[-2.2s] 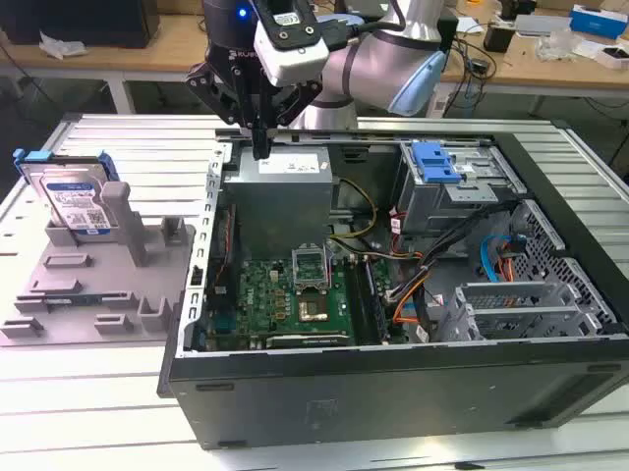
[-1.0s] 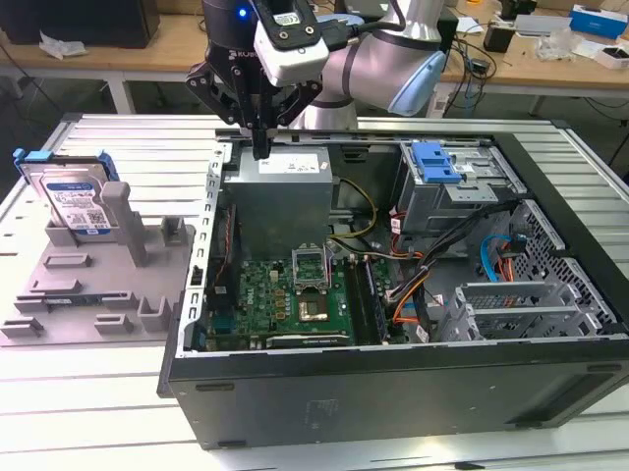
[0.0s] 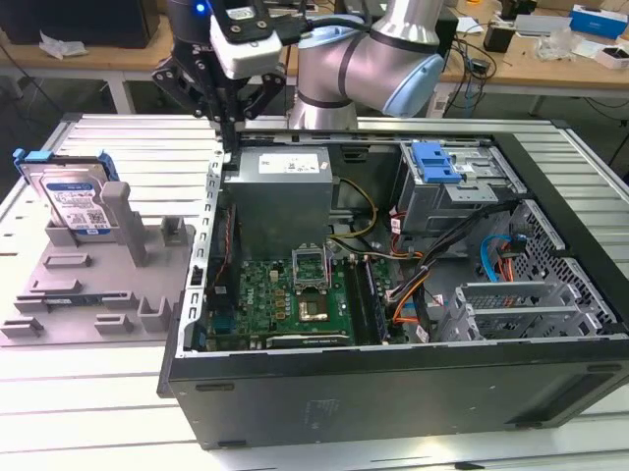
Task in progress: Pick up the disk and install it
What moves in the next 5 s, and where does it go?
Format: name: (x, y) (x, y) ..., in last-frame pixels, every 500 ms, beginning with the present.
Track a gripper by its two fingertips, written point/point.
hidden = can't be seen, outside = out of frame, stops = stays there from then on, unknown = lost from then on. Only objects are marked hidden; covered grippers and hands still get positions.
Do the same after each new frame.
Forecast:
gripper: (230, 147)/(230, 147) (215, 144)/(215, 144) (193, 140)/(193, 140) (177, 138)/(176, 138) (154, 135)/(153, 135) (130, 134)/(130, 134) (105, 132)/(104, 132) (94, 132)/(93, 132) stops

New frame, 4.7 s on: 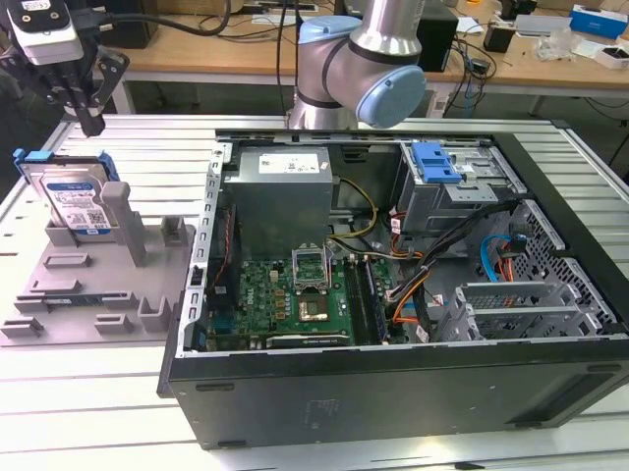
gripper: (92, 132)/(92, 132) (92, 132)/(92, 132) (91, 132)/(91, 132) (90, 132)/(90, 132) (89, 132)/(89, 132) (89, 133)/(88, 133) (88, 133)/(86, 133) (103, 129)/(68, 136) (102, 129)/(68, 138) stops

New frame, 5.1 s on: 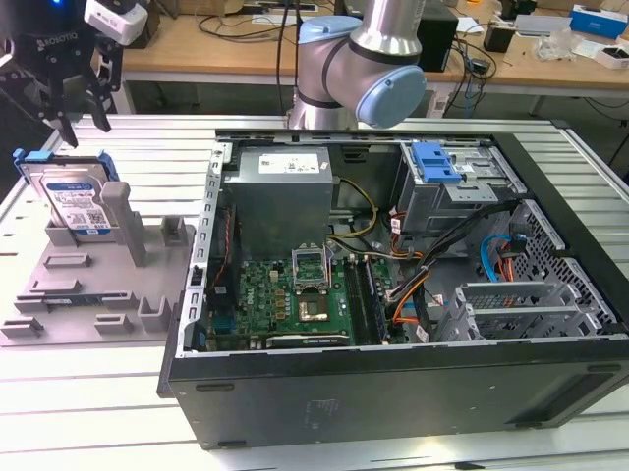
gripper: (99, 129)/(70, 143) (98, 130)/(72, 145) (102, 130)/(79, 147) (102, 131)/(81, 147) (102, 130)/(82, 147) (100, 131)/(85, 149) (104, 125)/(91, 142) (103, 123)/(92, 140) (83, 124)/(71, 141) (54, 126)/(41, 143) (41, 129)/(27, 146)

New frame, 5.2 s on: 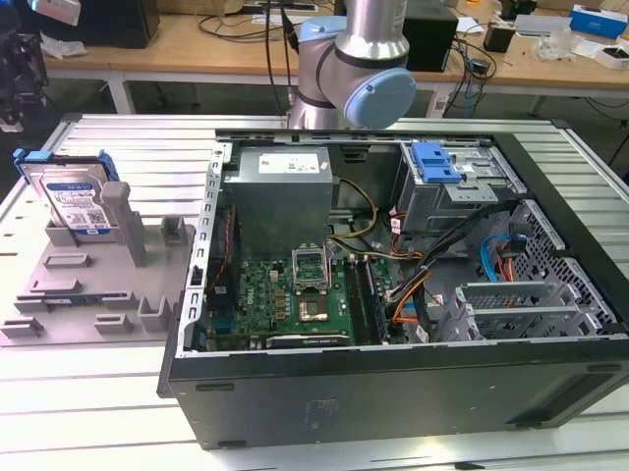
gripper: (41, 129)/(27, 146) (41, 131)/(26, 148) (42, 134)/(28, 151) (42, 138)/(28, 155) (42, 142)/(28, 160) (44, 146)/(30, 164) (45, 149)/(32, 167) (47, 153)/(33, 170) (48, 156)/(35, 173) (49, 158)/(36, 176) (50, 160)/(37, 178)

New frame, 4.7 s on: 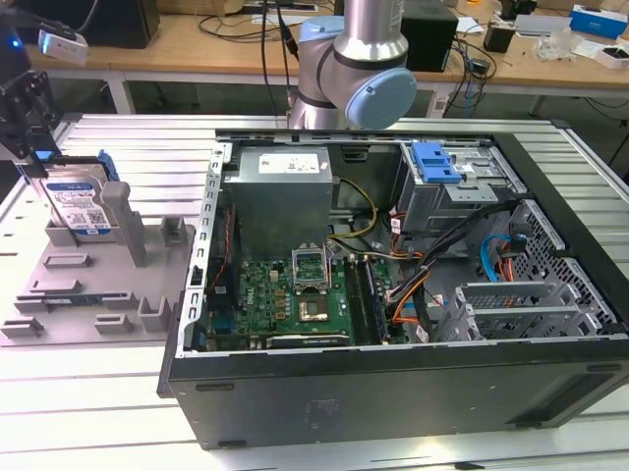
gripper: (50, 159)/(36, 177) (50, 161)/(37, 179) (51, 163)/(39, 181) (52, 165)/(39, 183) (53, 166)/(40, 184) (53, 167)/(41, 185) (55, 169)/(42, 187) (55, 169)/(42, 187) stops

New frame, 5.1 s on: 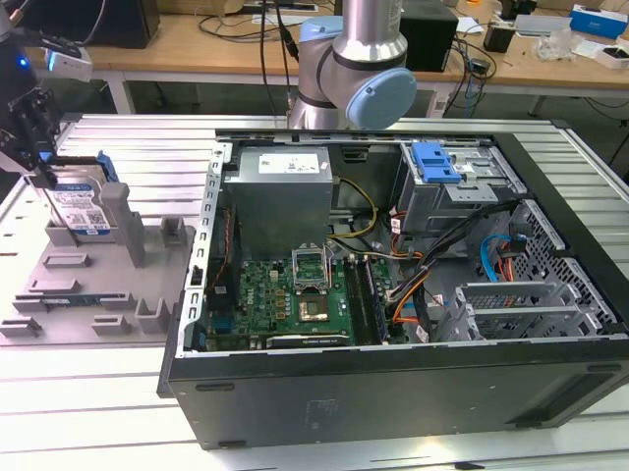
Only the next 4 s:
hard disk in blue caddy: (74, 199) (70, 189) (66, 179) (62, 169) (59, 159) (52, 140) (44, 120) (36, 99) (28, 78)
gripper: (53, 174)/(44, 186) (53, 174)/(44, 186) (53, 173)/(44, 186) (46, 161)/(37, 173) (32, 134)/(21, 147) (17, 107)/(5, 119) (4, 82)/outside outside outside

